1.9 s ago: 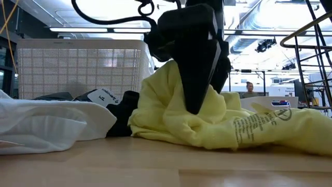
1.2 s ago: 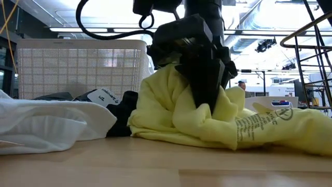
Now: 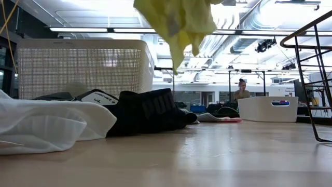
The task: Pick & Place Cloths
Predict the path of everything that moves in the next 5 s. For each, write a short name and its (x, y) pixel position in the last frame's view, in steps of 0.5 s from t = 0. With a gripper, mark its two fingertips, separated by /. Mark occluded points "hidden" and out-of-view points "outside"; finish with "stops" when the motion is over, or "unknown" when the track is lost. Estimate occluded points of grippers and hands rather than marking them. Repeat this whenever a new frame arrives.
yellow shirt: (179, 5) (192, 0) (203, 0) (194, 0) (184, 0) (178, 0) (172, 0) (176, 0) (179, 0) (181, 0) (172, 0)

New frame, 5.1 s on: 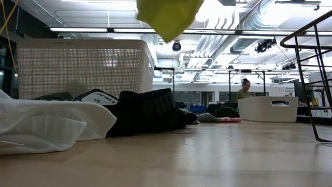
yellow shirt: (170, 0) (136, 15) (113, 32) (110, 50) (112, 60) hidden hidden hidden hidden hidden hidden
robot's left gripper: outside outside (119, 10)/(121, 10) (112, 34)/(114, 34) (110, 53)/(112, 52) (106, 71)/(108, 70) (103, 90)/(105, 90) (104, 90)/(107, 89) (106, 66)/(112, 63) (114, 33)/(118, 26) (115, 25)/(118, 17)
robot's right gripper: outside outside outside outside outside outside outside outside outside (184, 13)/(194, 23) (174, 53)/(185, 57)

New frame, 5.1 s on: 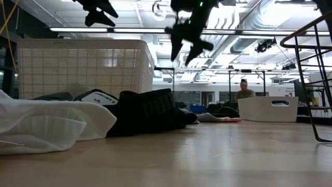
grey and pink socks: (208, 117) (208, 117) (208, 117) (208, 117) (208, 117) (207, 116) (204, 113) (198, 107) (192, 100) (207, 83) (222, 66)
robot's right gripper: (173, 60)/(186, 64) (174, 88)/(189, 92) (169, 98)/(185, 102) (169, 97)/(183, 102) (173, 106)/(187, 111) (173, 110)/(182, 115) (178, 112)/(179, 113) (177, 105)/(177, 105) (182, 77)/(182, 77) (190, 48)/(190, 48) (214, 37)/(214, 37)

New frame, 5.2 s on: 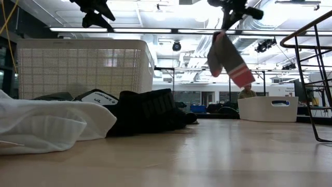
grey and pink socks: (228, 60) (251, 62) (253, 75) (253, 80) (254, 87) (255, 92) (262, 96) (267, 99) (270, 99) (270, 102) (270, 105)
robot's right gripper: (223, 32)/(223, 32) (243, 36)/(243, 36) (250, 50)/(250, 50) (248, 55)/(248, 55) (255, 68)/(255, 68) (259, 75)/(259, 75) (270, 81)/(271, 81) (277, 88)/(278, 88) (278, 89)/(278, 89) (275, 94)/(275, 94) (271, 96)/(274, 96)

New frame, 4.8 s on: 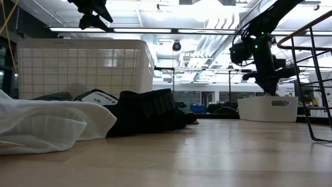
robot's right gripper: (273, 96)/(274, 96) (264, 98)/(273, 98) (262, 85)/(272, 85) (253, 73)/(265, 74) (219, 61)/(229, 66) (189, 64)/(198, 72) (168, 54)/(176, 62) (169, 76)/(178, 80) (174, 92)/(184, 94) (176, 106)/(186, 107) (177, 112)/(187, 113)

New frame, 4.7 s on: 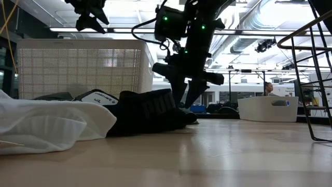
grey and black socks with tag: (184, 117) (184, 118) (184, 118) (184, 109) (193, 87) (222, 69) (247, 65) (257, 66) (260, 72) (261, 80) (262, 86)
robot's right gripper: (176, 105)/(186, 105) (177, 115)/(187, 116) (181, 119)/(183, 119) (180, 104)/(181, 104) (189, 73)/(189, 73) (222, 56)/(222, 56) (250, 54)/(250, 54) (256, 55)/(256, 55) (258, 61)/(258, 61) (257, 72)/(257, 72) (259, 78)/(259, 78)

